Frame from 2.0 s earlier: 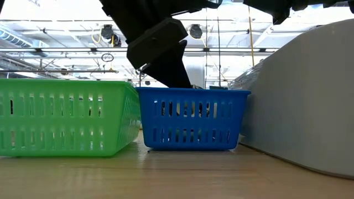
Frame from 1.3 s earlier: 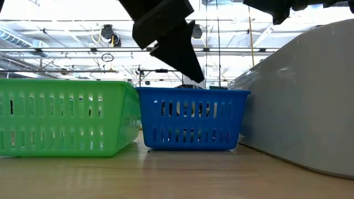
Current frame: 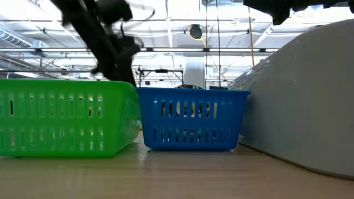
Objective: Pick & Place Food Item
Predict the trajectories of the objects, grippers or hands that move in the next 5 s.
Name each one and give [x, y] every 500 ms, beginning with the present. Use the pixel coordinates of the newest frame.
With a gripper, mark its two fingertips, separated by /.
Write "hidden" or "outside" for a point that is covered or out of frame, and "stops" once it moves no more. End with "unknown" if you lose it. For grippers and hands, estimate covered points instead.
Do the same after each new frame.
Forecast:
blue frosted donut: hidden hidden hidden hidden hidden [153, 38] hidden hidden [180, 19] [184, 64] [186, 80]
robot's left gripper: [131, 90]/[136, 88] [127, 117]/[141, 112] [130, 128]/[143, 124] [132, 129]/[138, 127] [144, 98]/[145, 98] [154, 42]/[155, 40] outside outside [185, 13]/[185, 11] [190, 68]/[189, 70] [197, 64]/[197, 67]

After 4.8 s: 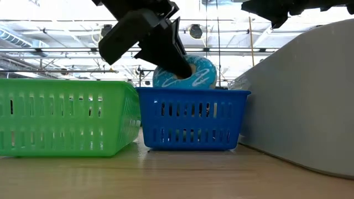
blue frosted donut: [185, 78] [187, 81] [189, 84] [191, 86] [196, 95] [199, 92] [198, 90] [201, 89] [203, 79] [196, 87] [189, 95]
robot's left gripper: [191, 71]/[191, 74] [198, 62]/[198, 65] [200, 73]/[200, 76] [198, 78]/[197, 81] [199, 88]/[199, 90] [204, 84]/[204, 87] [202, 79]/[203, 84] [201, 76]/[204, 88] [193, 59]/[197, 63] [179, 67]/[182, 73] [162, 5]/[172, 10]

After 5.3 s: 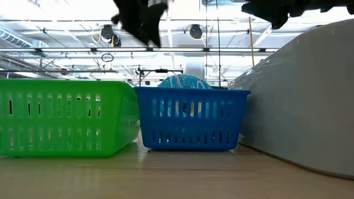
robot's left gripper: [149, 47]/[159, 48] [142, 100]/[154, 103] [145, 111]/[158, 113] [144, 113]/[158, 110] [143, 124]/[158, 122] [135, 127]/[148, 127] [146, 125]/[149, 127] [151, 125]/[153, 126] [152, 121]/[153, 121] [156, 102]/[158, 102] [149, 129]/[155, 133]
robot's right gripper: [242, 6]/[239, 16] [239, 12]/[237, 20] [238, 16]/[236, 24] [236, 23]/[234, 29] [233, 25]/[233, 32] [234, 25]/[233, 32] stops

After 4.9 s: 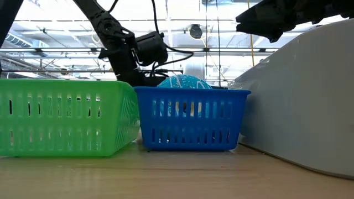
small dark item: hidden hidden hidden hidden hidden hidden hidden hidden [92, 99] [91, 121] [90, 138]
robot's left gripper: [149, 127]/[155, 130] [151, 131]/[155, 134] [150, 116]/[151, 117] [133, 66]/[133, 64] [140, 82]/[143, 80] [136, 131]/[147, 131] [139, 133]/[142, 133] [130, 74]/[132, 70] [97, 88]/[94, 84] [102, 121]/[101, 119] [120, 96]/[119, 85]

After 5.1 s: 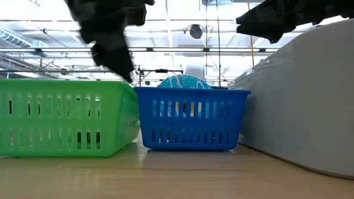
robot's left gripper: [133, 82]/[135, 70] [158, 79]/[165, 75] [169, 104]/[174, 105] [186, 107]/[191, 108] [212, 66]/[218, 64] [200, 70]/[206, 70] [181, 98]/[187, 99] [164, 119]/[171, 120] [162, 119]/[171, 120] [162, 123]/[170, 122] [159, 126]/[166, 127]
robot's right gripper: [234, 29]/[234, 36] [234, 30]/[234, 37] [232, 34]/[233, 40] [232, 33]/[233, 39] [229, 24]/[230, 30] [224, 31]/[227, 35] [221, 32]/[226, 33] [226, 56]/[232, 55] [221, 59]/[225, 62] [221, 47]/[222, 54] [220, 49]/[223, 55]

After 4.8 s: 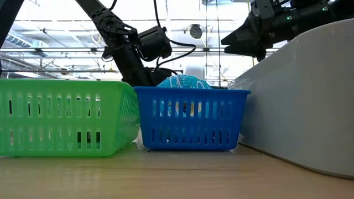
black cylindrical item: hidden hidden hidden hidden [133, 56] [101, 70] [89, 90] [83, 112] [75, 135] [71, 139] [73, 139]
robot's left gripper: [158, 124]/[166, 125] [159, 134]/[166, 136] [160, 136]/[164, 137] [159, 103]/[160, 103] [136, 69]/[135, 66] [93, 72]/[86, 68] [97, 91]/[92, 86] [119, 93]/[114, 84] [163, 66]/[169, 62] [160, 106]/[168, 103] [157, 121]/[167, 121]
robot's right gripper: [220, 48]/[223, 55] [220, 49]/[223, 56] [218, 59]/[221, 65] [218, 64]/[221, 69] stops

